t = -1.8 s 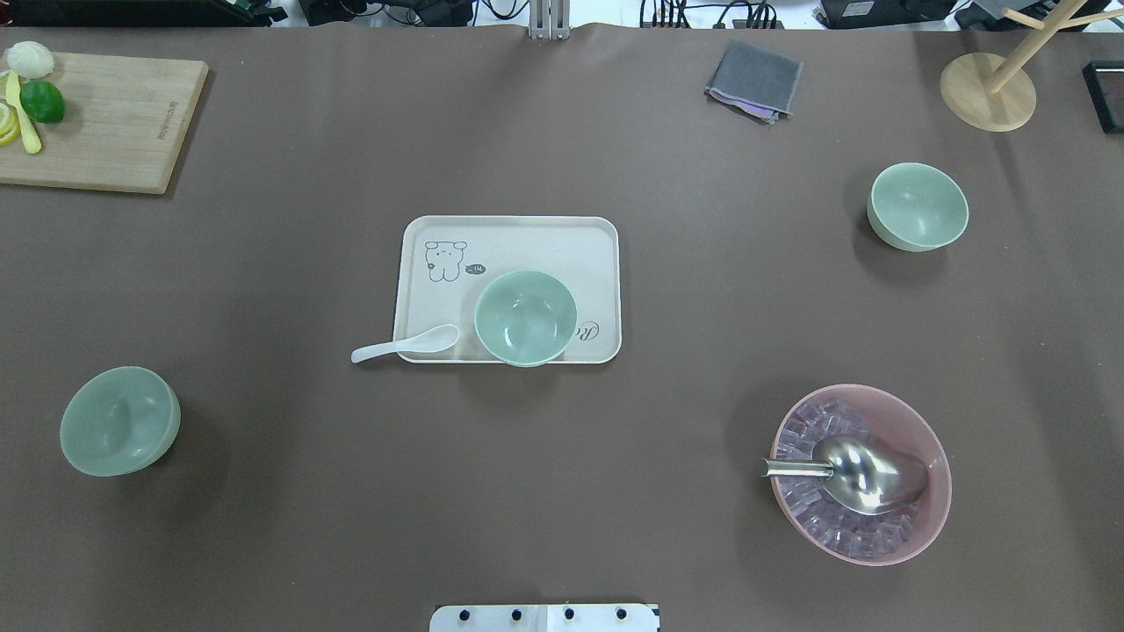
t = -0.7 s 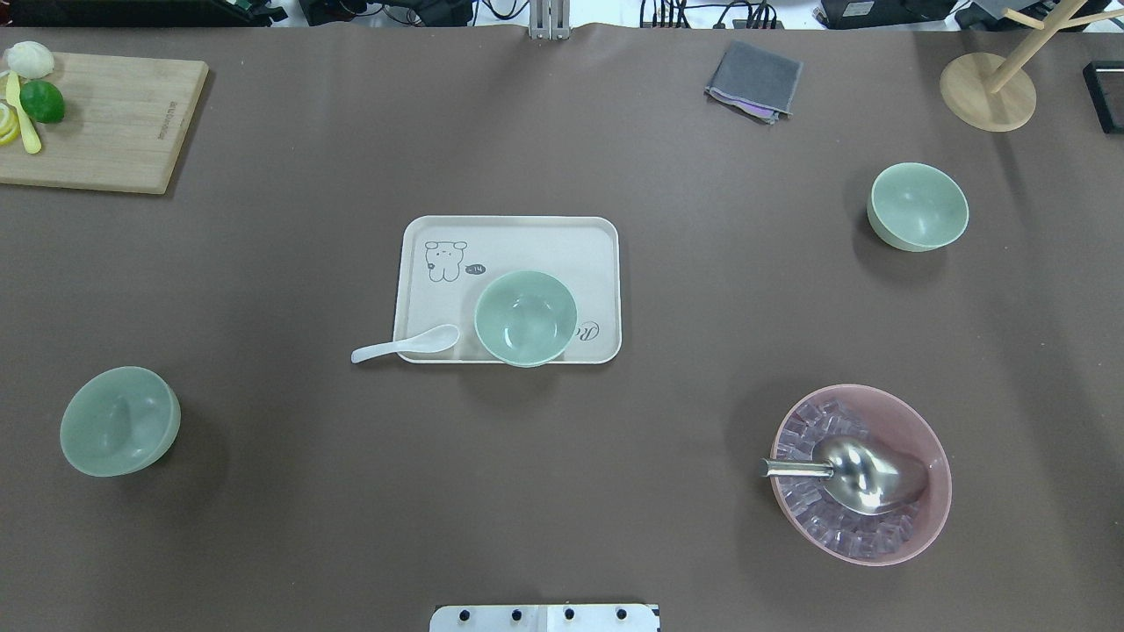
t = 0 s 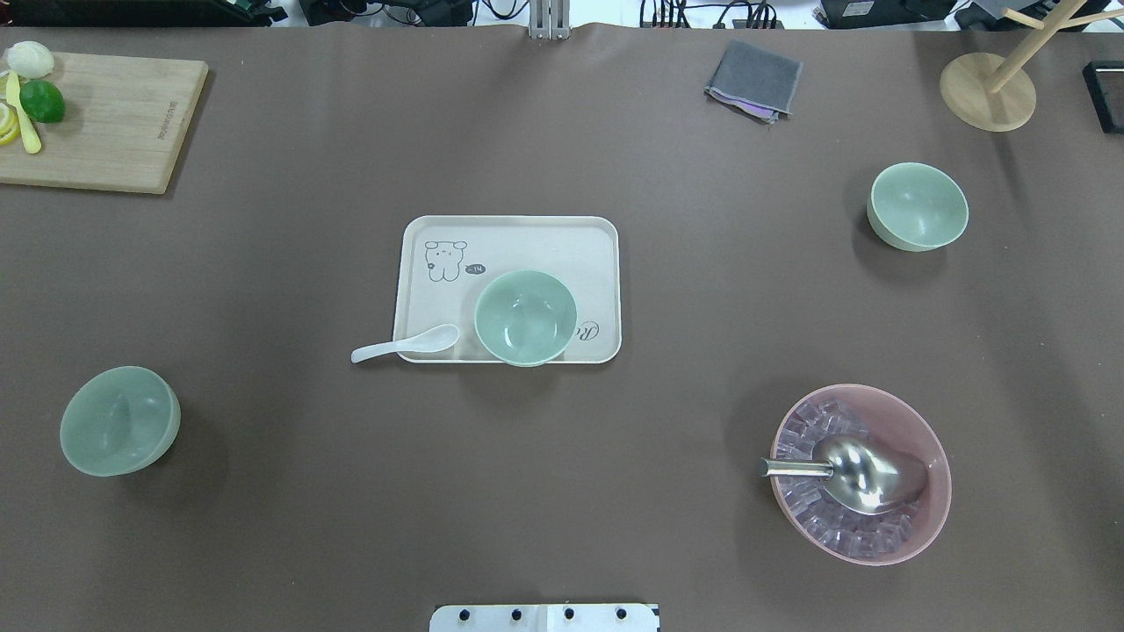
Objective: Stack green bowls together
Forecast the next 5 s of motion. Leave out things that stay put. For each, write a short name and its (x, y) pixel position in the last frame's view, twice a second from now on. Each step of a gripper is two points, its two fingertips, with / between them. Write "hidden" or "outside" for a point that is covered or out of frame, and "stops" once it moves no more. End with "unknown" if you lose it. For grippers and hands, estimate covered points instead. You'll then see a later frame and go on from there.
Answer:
green bowl: (119, 421) (119, 421) (119, 421) (119, 421) (119, 421) (119, 421) (117, 423) (148, 401) (205, 358) (262, 315) (337, 305)
robot's left gripper: outside outside outside (1, 373)/(62, 380) (41, 394)/(88, 403) (50, 400)/(89, 412) (60, 405)/(89, 414) (84, 411)/(86, 411) (106, 389)/(108, 390) (204, 318)/(206, 318) (326, 263)/(328, 263)
robot's right gripper: outside outside (1121, 256)/outside (1096, 262)/outside stops

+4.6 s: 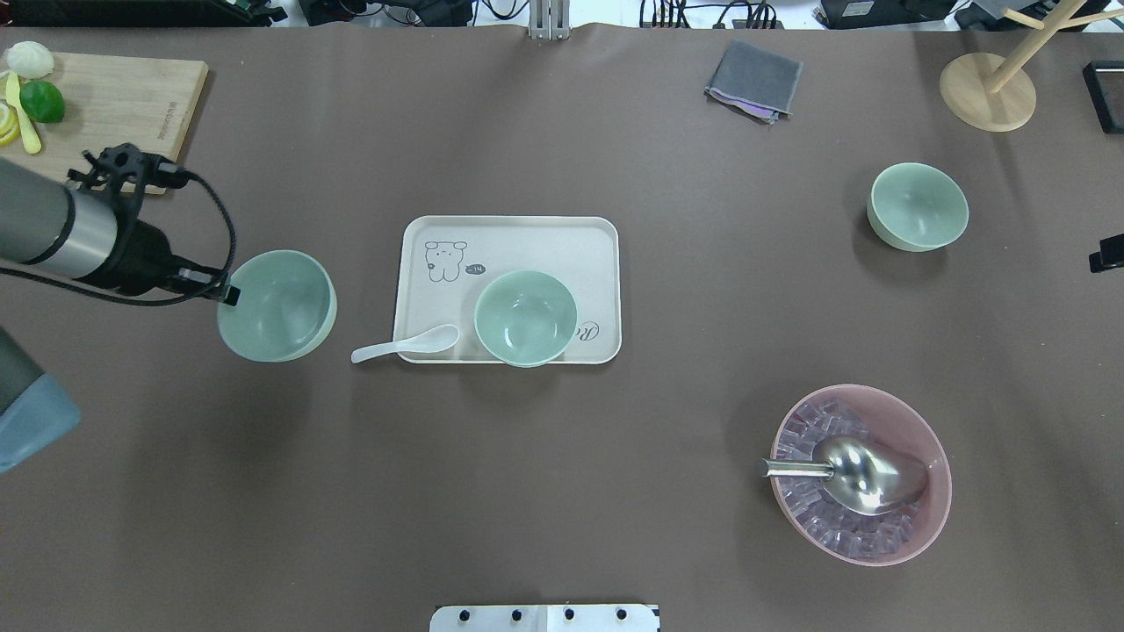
green bowl: (276, 305) (356, 304) (436, 303) (515, 302) (525, 307) stops
robot's left gripper: (234, 298)/(236, 299) (351, 267)/(354, 267) (435, 294)/(438, 294) (469, 302)/(471, 302) (475, 312)/(477, 312) (479, 313)/(481, 313) (481, 311)/(484, 311) (480, 312)/(482, 312) (482, 311)/(485, 311) (485, 310)/(488, 310) (483, 310)/(495, 310)

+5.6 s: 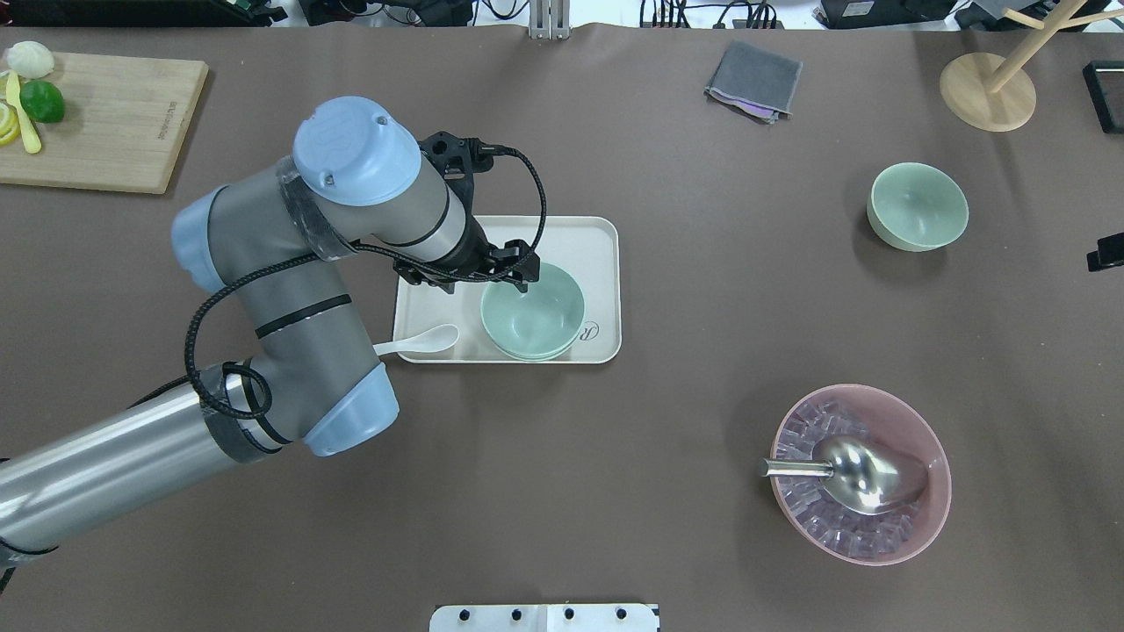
robot's left gripper: (458, 288)/(522, 288) (351, 235)/(422, 240) (106, 171)/(175, 194) outside outside outside outside outside outside stops
robot's right gripper: (1094, 262)/outside (1094, 263)/outside (1094, 265)/outside (1095, 268)/outside (1096, 271)/outside (1096, 272)/outside (1068, 271)/outside (991, 221)/(1059, 219) (945, 209)/(1005, 206) (944, 217)/(984, 217) (955, 224)/(982, 226)

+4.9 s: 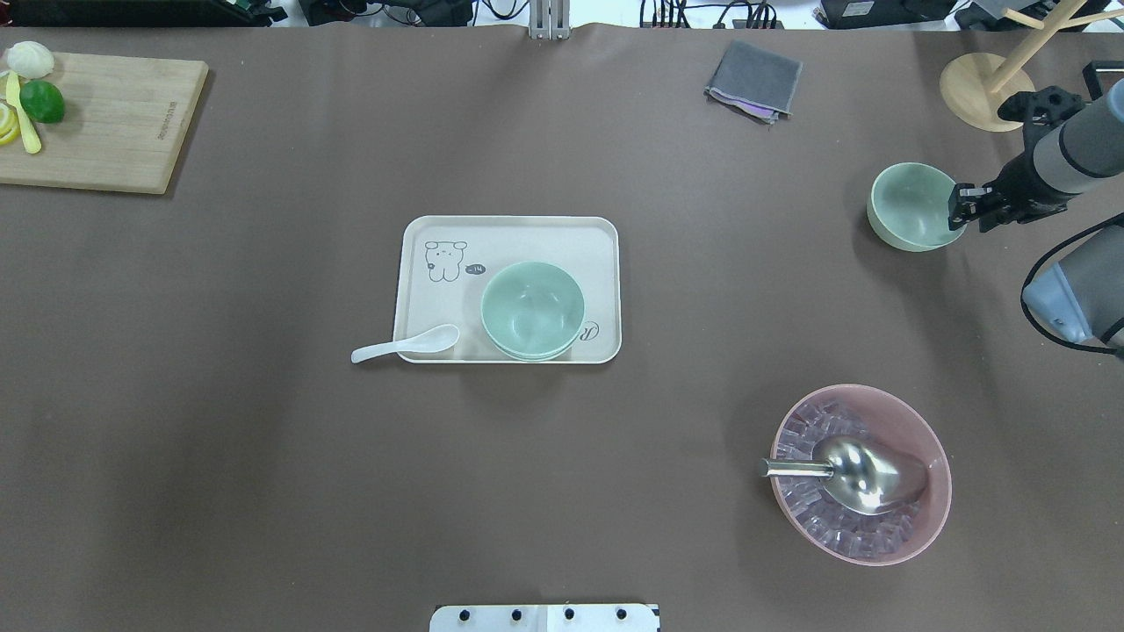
green bowl: (917, 207) (917, 218) (876, 187) (744, 168) (637, 206) (567, 246) (544, 274) (537, 280) (533, 290) stops
robot's right gripper: (951, 223)/(983, 224) (962, 222)/(966, 222) (919, 189)/(923, 189) (787, 174)/(790, 174) (680, 209)/(684, 209) (613, 253)/(616, 253) (597, 279)/(601, 279) (592, 283)/(595, 284) (587, 292)/(590, 292) stops

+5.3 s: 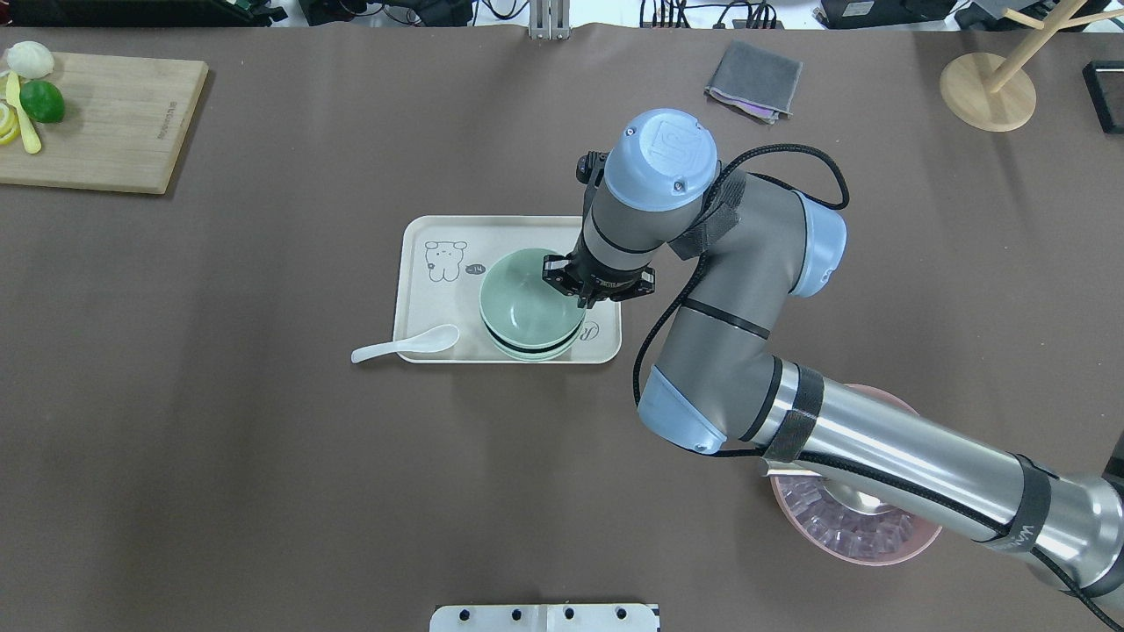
robot's right gripper: (585, 299)/(588, 300) (582, 305)/(585, 305) (581, 307)/(584, 308) (581, 308)/(585, 308) (559, 300)/(608, 305) (560, 274)/(628, 281) (645, 236)/(713, 249) (743, 202)/(813, 215) (859, 193)/(933, 197) (903, 188)/(979, 193) (932, 185)/(1011, 190)

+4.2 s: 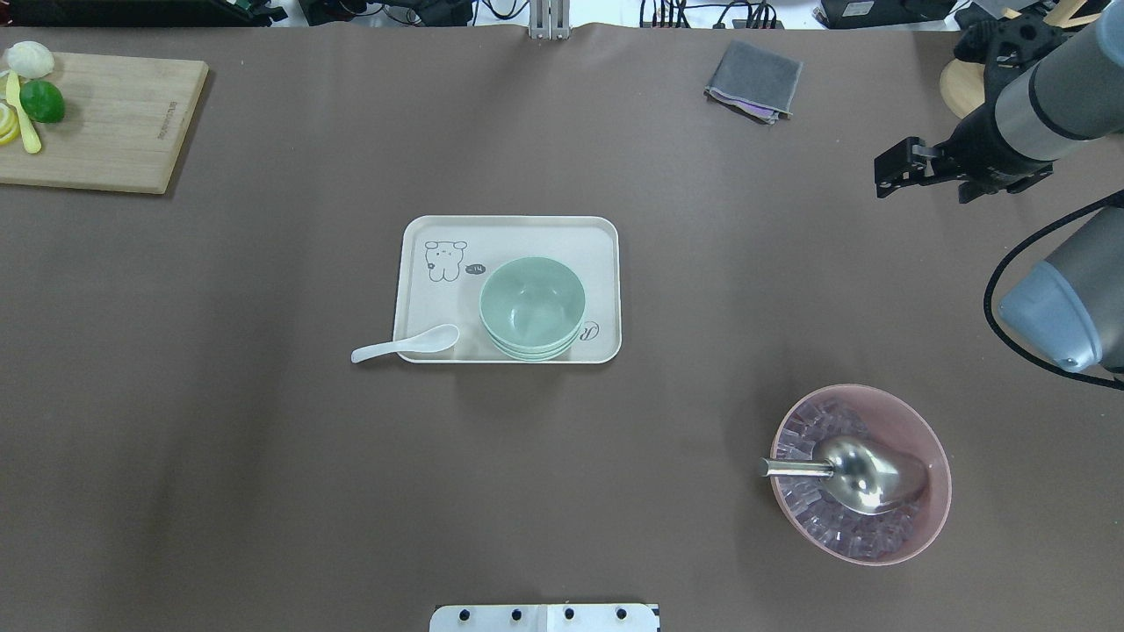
robot's right gripper: (882, 190)/(958, 195) (909, 185)/(987, 190) (935, 185)/(1014, 190) (931, 186)/(1011, 190) (927, 182)/(1006, 186) (924, 180)/(1003, 184) (916, 184)/(995, 187) (910, 182)/(988, 184) (905, 177)/(983, 179) (901, 184)/(979, 187) (913, 195)/(990, 199)

